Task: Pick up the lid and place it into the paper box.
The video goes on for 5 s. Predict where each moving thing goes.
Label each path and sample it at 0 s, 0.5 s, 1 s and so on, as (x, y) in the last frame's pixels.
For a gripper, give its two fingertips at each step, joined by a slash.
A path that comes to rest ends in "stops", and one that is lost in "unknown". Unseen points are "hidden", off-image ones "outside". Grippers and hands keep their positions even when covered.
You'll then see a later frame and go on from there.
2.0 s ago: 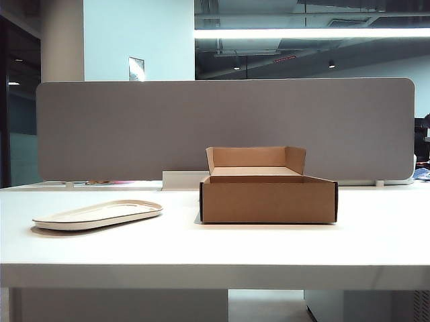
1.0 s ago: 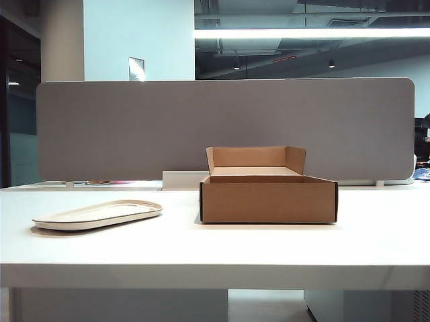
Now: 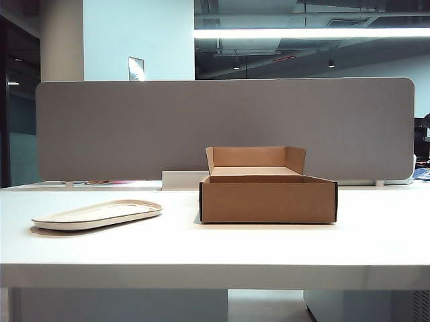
cream oval lid: (98, 215) (98, 215) (98, 215) (98, 215) (98, 215) (98, 215) (98, 215) (100, 215) (107, 209) (121, 208) (126, 207)
robot's left gripper: outside outside outside (17, 146)/(26, 142) (29, 212)/(47, 201) (29, 214)/(47, 205) (23, 226)/(42, 219) (26, 227)/(42, 221) (40, 230)/(49, 227) (54, 227)/(57, 226) (61, 202)/(62, 201)

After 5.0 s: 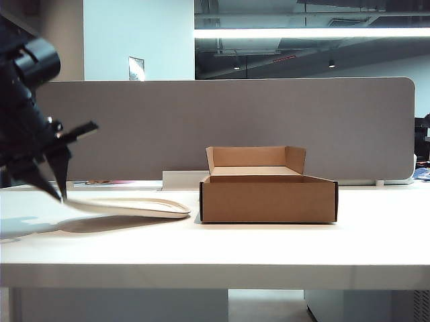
cream oval lid: (126, 207) (132, 211) (132, 211) (132, 211) (138, 210) (143, 195) (142, 164) (152, 127) (228, 112) (261, 172) (262, 192)
robot's left gripper: (61, 202)/(62, 201) (76, 134)/(77, 133) (51, 185)/(78, 175) (58, 225)/(82, 215) (76, 220)/(90, 214) (86, 217)/(88, 216) (78, 184)/(79, 184) (98, 120)/(99, 120) (173, 104)/(174, 104) (207, 155)/(208, 155) (199, 146)/(217, 142)

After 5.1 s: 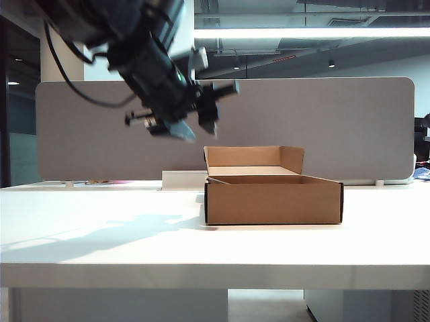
robot's left gripper: (195, 139)/(214, 135) (107, 45)/(108, 45) (30, 36)/(31, 36) outside outside outside outside outside outside outside outside

